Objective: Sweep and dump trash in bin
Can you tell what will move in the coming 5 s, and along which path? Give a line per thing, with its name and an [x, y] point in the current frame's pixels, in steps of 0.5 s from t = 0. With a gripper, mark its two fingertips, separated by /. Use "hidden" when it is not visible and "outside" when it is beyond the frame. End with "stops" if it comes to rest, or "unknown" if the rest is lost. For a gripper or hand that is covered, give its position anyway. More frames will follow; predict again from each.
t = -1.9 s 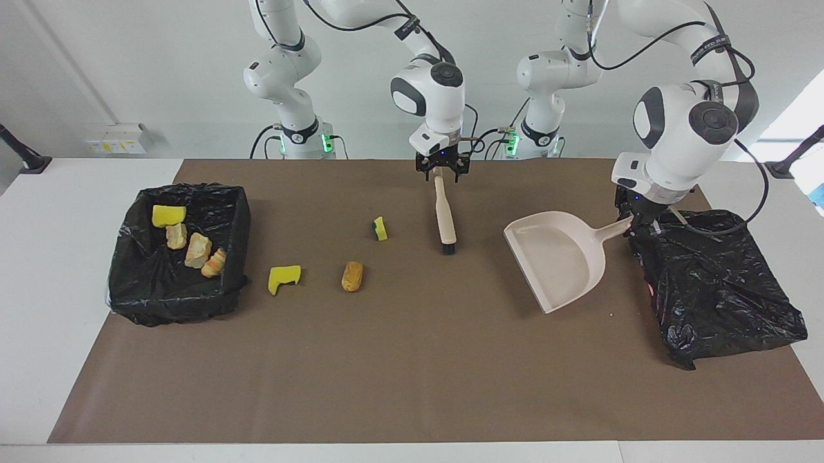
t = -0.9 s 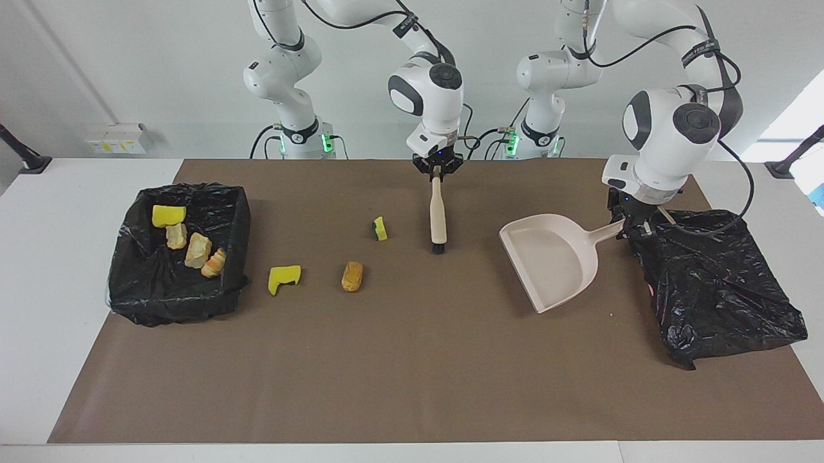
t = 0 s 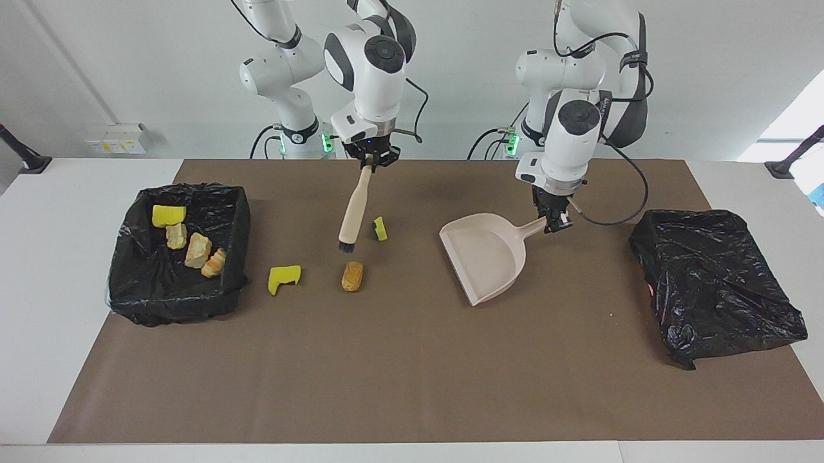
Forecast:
beige hand brush: [355, 208] [285, 239] [262, 257] [311, 256] [362, 241] [409, 233] [407, 232] [359, 250] [347, 270] [381, 262] [414, 247]
beige dustpan: [488, 253] [465, 251] [460, 250] [454, 247] [451, 245] [451, 244] [451, 244] [452, 241] [455, 236] stops
L-shaped yellow sponge piece: [283, 277] [283, 277] [283, 277] [332, 268] [383, 258] [432, 252] [458, 248] [459, 246] [461, 241] [461, 237] [464, 233]
small yellow-green sponge piece: [379, 229] [379, 229] [379, 229] [379, 229] [379, 229] [390, 231] [397, 232] stops
golden-brown nugget: [353, 275] [353, 275] [353, 275] [353, 275] [381, 286] [386, 288] [388, 288] [388, 288] [392, 285] [407, 276] [432, 259]
robot's left gripper: [542, 223]/[548, 232] [516, 220]/[522, 228] [509, 218]/[515, 226] [503, 216]/[509, 224] [500, 214]/[506, 222] [499, 213]/[505, 222] [499, 213]/[505, 222] [499, 213]/[505, 222] [509, 210]/[514, 219] stops
robot's right gripper: [364, 167]/[374, 170] [300, 198]/[309, 201] [269, 220]/[278, 222] [302, 220]/[311, 219] [356, 207]/[365, 206] [416, 195]/[424, 194] [423, 188]/[431, 189] [346, 207]/[356, 207] [325, 245]/[335, 243] [360, 233]/[369, 230] [389, 213]/[397, 210]

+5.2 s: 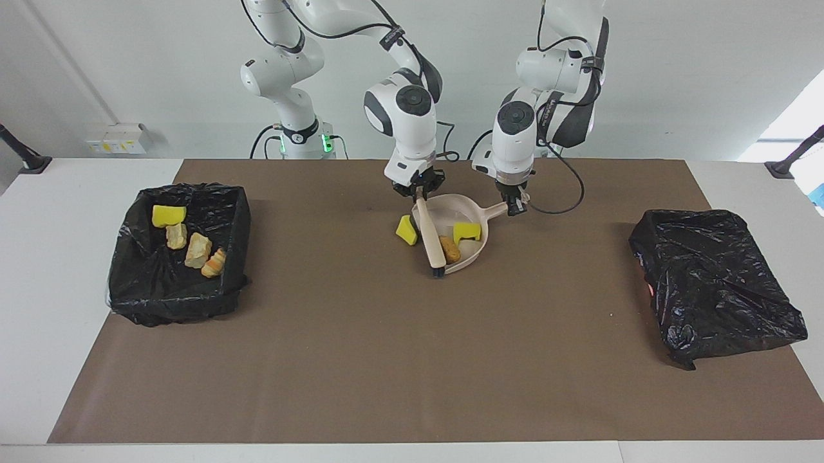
beige hand brush: [430, 235] [416, 225] [393, 227] [419, 216] [414, 205] [413, 196] [426, 196] [442, 199] [442, 199] [436, 193] [436, 193]
beige dustpan: [455, 230] [455, 230] [455, 230] [455, 230] [457, 235] [494, 237] [564, 231] [650, 217] [731, 219] [769, 233] [781, 239]
L-shaped yellow sponge piece: [466, 232] [465, 226] [465, 226] [465, 226] [467, 231] [504, 232] [575, 225] [658, 212] [740, 214] [777, 230] [760, 243]
small yellow-green sponge piece: [407, 230] [412, 228] [420, 225] [443, 217] [445, 222] [480, 223] [548, 215] [629, 201] [708, 204] [739, 221] [728, 233]
golden-brown nugget: [448, 248] [457, 248] [457, 248] [457, 248] [461, 254] [500, 257] [573, 253] [657, 241] [743, 243] [770, 260] [716, 278]
robot's left gripper: [506, 206]/[510, 214] [506, 206]/[510, 214] [506, 206]/[510, 214] [506, 206]/[510, 214] [505, 208]/[510, 217] [531, 213]/[538, 221] [621, 200]/[629, 209] [709, 187]/[718, 197] [797, 186]/[808, 196] outside outside
robot's right gripper: [414, 201]/[423, 199] [404, 187]/[413, 186] [380, 193]/[388, 192] [417, 178]/[425, 177] [407, 172]/[416, 172] [404, 160]/[413, 160] [416, 161]/[425, 161] [435, 167]/[444, 167] [432, 168]/[441, 168] [414, 159]/[446, 160] [374, 160]/[412, 157]

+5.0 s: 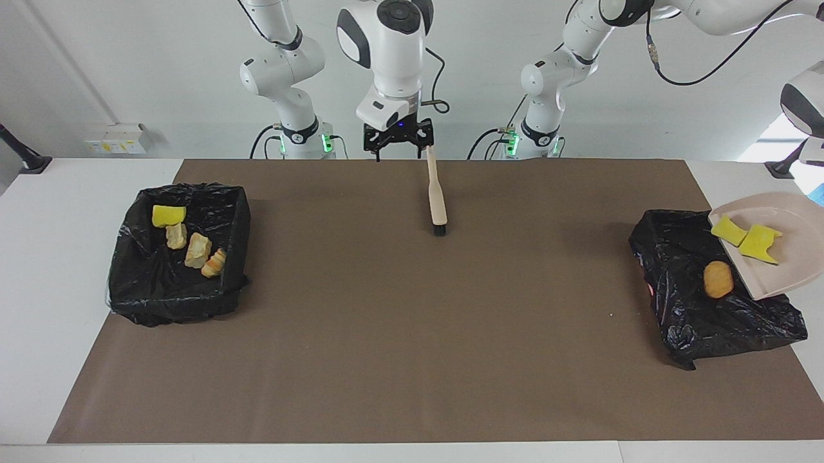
beige dustpan: [780, 239] [788, 236] [789, 239] [775, 242] [723, 258] [635, 270] [556, 278] [481, 292] [443, 300] [433, 307] [431, 309]
L-shaped yellow sponge piece: [760, 243] [759, 244] [743, 262] [739, 266] hidden [739, 266] stops
small yellow-green sponge piece: [729, 232] [717, 244] [715, 246] [715, 246] hidden [715, 246] stops
golden-brown nugget: [718, 279] [690, 272] [685, 271] [685, 271] hidden hidden [685, 271] stops
robot's left gripper: outside outside outside outside [766, 186]/[785, 192] [645, 197]/[662, 201] [545, 205]/[560, 206] [478, 227]/[491, 229] [445, 238]/[457, 240] [437, 246]/[449, 248] [429, 250]/[441, 252]
robot's right gripper: [381, 159]/[418, 156] [286, 183]/[329, 177] [211, 191]/[254, 192] [184, 187]/[228, 189] [172, 156]/[215, 159] [172, 158]/[216, 162] [179, 158]/[223, 161] stops

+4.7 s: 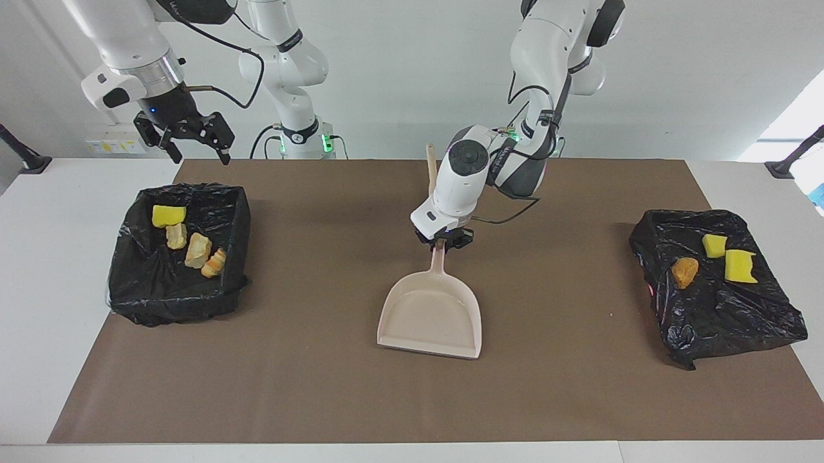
robot's left gripper: [432, 249]/[443, 251] [429, 250]/[440, 252] [422, 248]/[448, 251] [464, 252]/[501, 251] [545, 239]/[583, 238] [601, 195]/[642, 196] [620, 165]/[661, 166] [626, 166]/[667, 166] [622, 166]/[664, 167] [626, 161]/[668, 162] [629, 157]/[671, 158]

